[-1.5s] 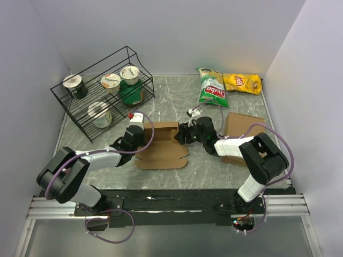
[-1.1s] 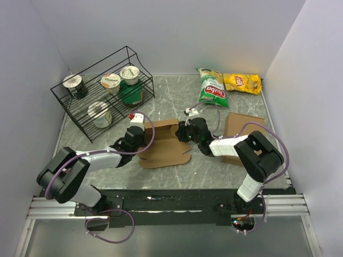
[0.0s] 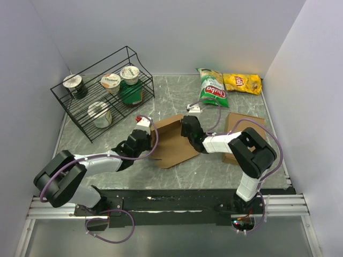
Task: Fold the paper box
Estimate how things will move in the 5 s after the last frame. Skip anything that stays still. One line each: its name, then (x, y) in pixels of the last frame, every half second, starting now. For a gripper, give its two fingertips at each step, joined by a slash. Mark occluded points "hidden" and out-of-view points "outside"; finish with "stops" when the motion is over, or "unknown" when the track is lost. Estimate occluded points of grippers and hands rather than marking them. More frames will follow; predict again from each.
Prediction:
robot's left gripper: (151, 137)/(151, 137) (150, 144)/(160, 148) (143, 130)/(158, 135) (143, 133)/(154, 136) (138, 131)/(150, 134) (146, 133)/(150, 135) (154, 131)/(157, 132) (150, 126)/(156, 127) (150, 124)/(152, 124) stops
robot's right gripper: (185, 126)/(185, 126) (187, 126)/(187, 126) (187, 128)/(187, 128) (185, 128)/(185, 128) (187, 128)/(187, 128) (188, 127)/(188, 127) (189, 127)/(189, 127) (188, 128)/(188, 128) (188, 129)/(188, 129) stops

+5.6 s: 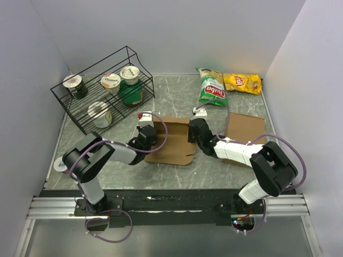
brown unfolded paper box: (171, 140) (174, 140) (174, 140) (174, 139) (174, 138) (173, 138) (174, 141) (176, 144) (176, 145) stops
robot's left gripper: (149, 127)/(152, 127) (150, 127)/(157, 127) (151, 126)/(158, 126) (151, 123)/(159, 122) (155, 122)/(158, 122) (155, 124)/(155, 124) (148, 123)/(159, 123) (146, 124)/(161, 126) (152, 119)/(162, 116) (158, 126)/(164, 123) (157, 127)/(162, 125)

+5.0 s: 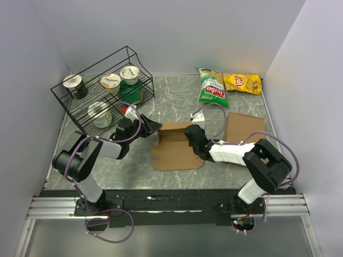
brown unfolded paper box: (177, 146) (177, 146) (178, 146) (181, 145) (183, 144) (184, 144) (185, 143) stops
robot's left gripper: (157, 127)/(161, 125) (157, 127)/(160, 125) (157, 127)/(160, 125) (156, 126)/(161, 125) (146, 116)/(158, 114) (155, 112)/(167, 117) (177, 108)/(188, 118) (181, 109)/(191, 118) (180, 108)/(191, 117) (178, 101)/(190, 112) (178, 118)/(186, 128)
robot's right gripper: (195, 136)/(195, 136) (195, 136)/(195, 136) (195, 135)/(195, 135) (197, 134)/(197, 134) (195, 140)/(208, 140) (201, 135)/(212, 135) (194, 130)/(205, 128) (194, 128)/(204, 127) (207, 111)/(217, 112) (198, 109)/(206, 111) (191, 112)/(198, 115)

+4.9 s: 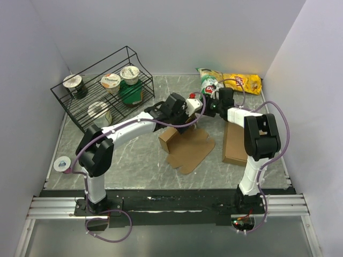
brown unfolded paper box: (187, 145) (187, 144) (179, 151) (174, 153) (173, 150) (173, 151) (174, 151) (175, 151) (176, 152) stops
robot's left gripper: (179, 116)/(188, 127) (174, 119)/(180, 127) (170, 122)/(174, 127) (169, 117)/(178, 131) (169, 123)/(176, 134) (167, 126)/(172, 133) (168, 127)/(171, 131) (170, 128)/(172, 131) (171, 130)/(172, 132) stops
robot's right gripper: (193, 110)/(200, 112) (193, 117)/(200, 120) (199, 111)/(208, 114) (200, 115)/(210, 117) (200, 114)/(209, 116) (190, 115)/(198, 117) (189, 128)/(196, 131) (186, 130)/(192, 131) (185, 132)/(190, 131) (185, 134)/(191, 132) (185, 136)/(190, 133)

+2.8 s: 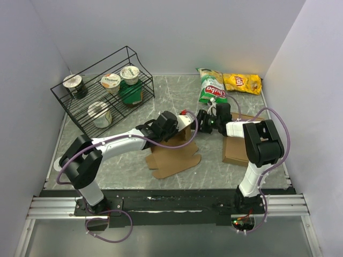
brown unfolded paper box: (173, 151) (174, 151) (175, 152) (177, 152) (178, 152) (179, 153) (180, 153) (181, 153) (183, 154) stops
robot's left gripper: (168, 127)/(171, 131) (169, 127)/(171, 130) (170, 128)/(172, 131) (171, 131)/(173, 133) (172, 132)/(172, 134) (172, 132)/(172, 133) (172, 132)/(173, 133) (173, 134)/(173, 135) stops
robot's right gripper: (189, 127)/(196, 129) (188, 127)/(194, 129) (185, 131)/(190, 130) (185, 134)/(191, 132) (185, 135)/(191, 133) (184, 137)/(189, 134) (181, 142)/(186, 138) (181, 136)/(186, 133) (181, 135)/(187, 132) (185, 131)/(187, 130) (186, 131)/(188, 130)

